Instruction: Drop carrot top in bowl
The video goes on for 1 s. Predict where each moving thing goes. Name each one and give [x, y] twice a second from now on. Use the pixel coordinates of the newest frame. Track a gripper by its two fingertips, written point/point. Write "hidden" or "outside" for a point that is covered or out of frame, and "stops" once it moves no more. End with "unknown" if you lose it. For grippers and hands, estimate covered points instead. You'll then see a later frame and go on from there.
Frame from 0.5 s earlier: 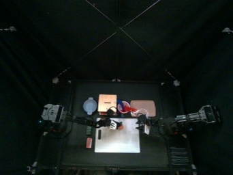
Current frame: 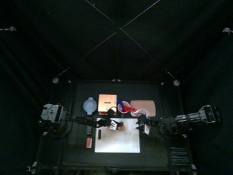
toy carrot top: [122, 126] [117, 117] [98, 100]
left gripper: [122, 124]/[121, 126] [115, 115]/[114, 117] [95, 99]/[95, 102]

